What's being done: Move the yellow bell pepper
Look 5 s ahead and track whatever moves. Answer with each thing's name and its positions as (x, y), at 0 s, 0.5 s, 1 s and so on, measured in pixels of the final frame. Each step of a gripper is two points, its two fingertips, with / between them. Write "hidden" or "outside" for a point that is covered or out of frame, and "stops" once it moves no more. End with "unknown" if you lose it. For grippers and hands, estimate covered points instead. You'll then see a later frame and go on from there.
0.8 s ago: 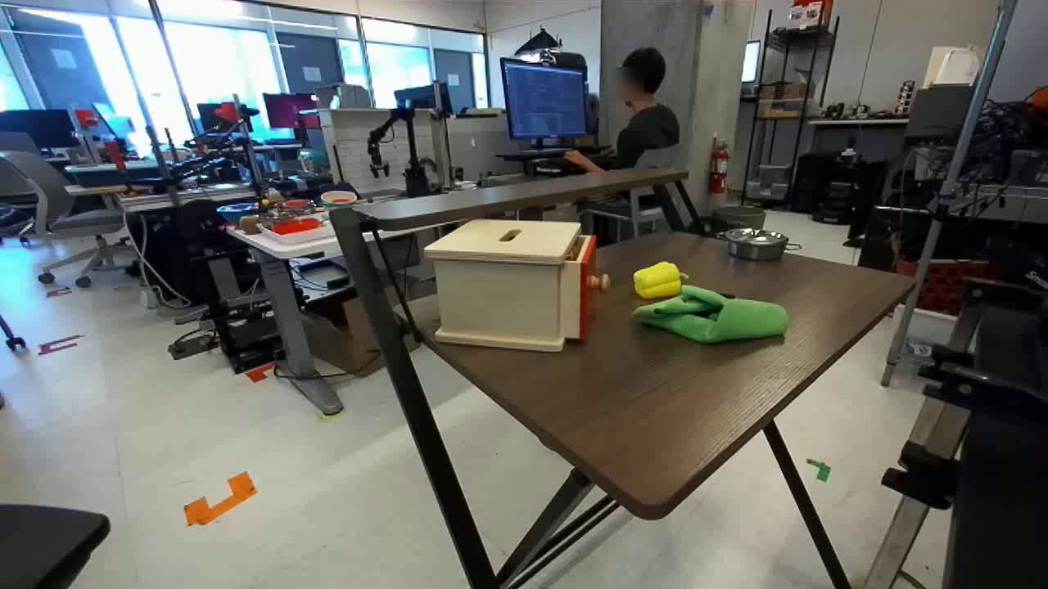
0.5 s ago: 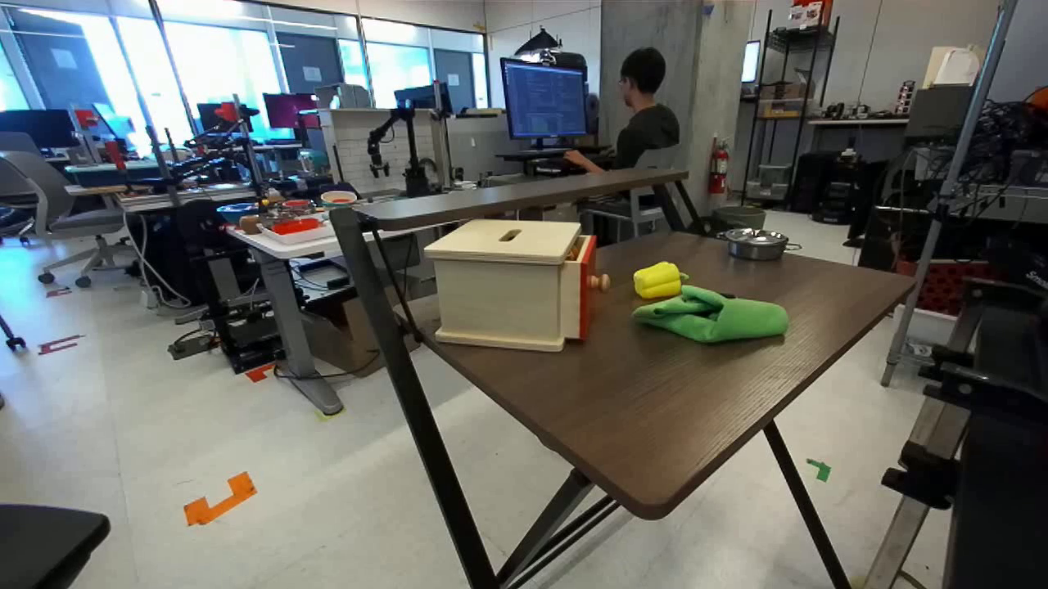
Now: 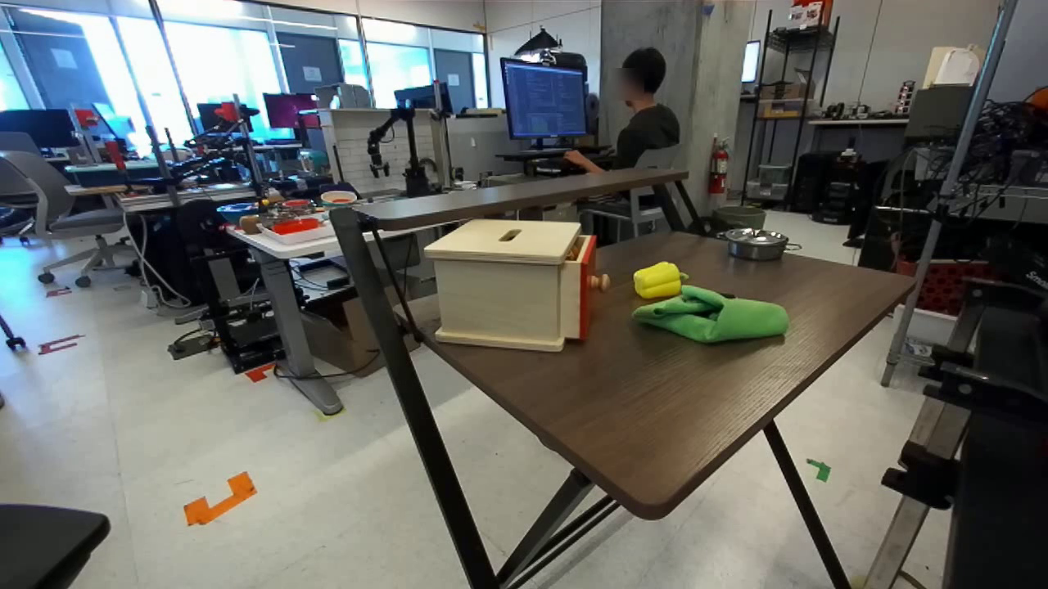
gripper: outside outside (756, 63)/(743, 37) (777, 147)/(775, 144) (771, 176)/(766, 184) (767, 182)/(764, 194) (720, 210)/(716, 225) (689, 239)/(686, 257) (678, 254)/(676, 273) (668, 266)/(668, 287) (664, 276)/(665, 289)

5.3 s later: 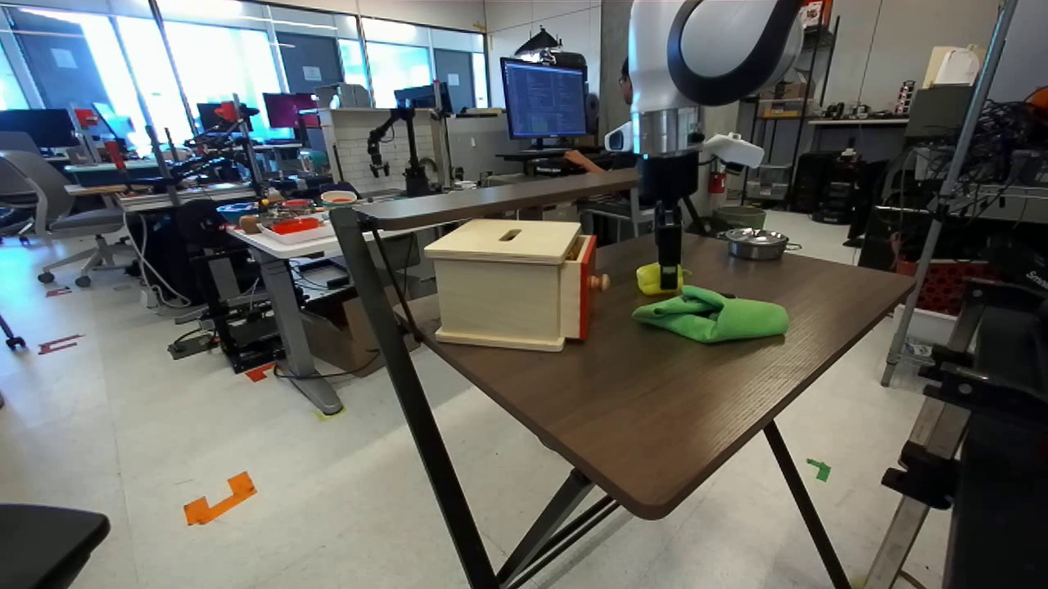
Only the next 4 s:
yellow bell pepper: (660, 278) (694, 242) (765, 209) (830, 230) (853, 256) (855, 268) stops
gripper: (667, 274)/(668, 287) (694, 237)/(697, 248) (773, 210)/(777, 218) (842, 228)/(847, 237) (863, 259)/(866, 268) (862, 261)/(864, 273) (846, 215)/(846, 228) (846, 192)/(848, 200) (847, 193)/(848, 201)

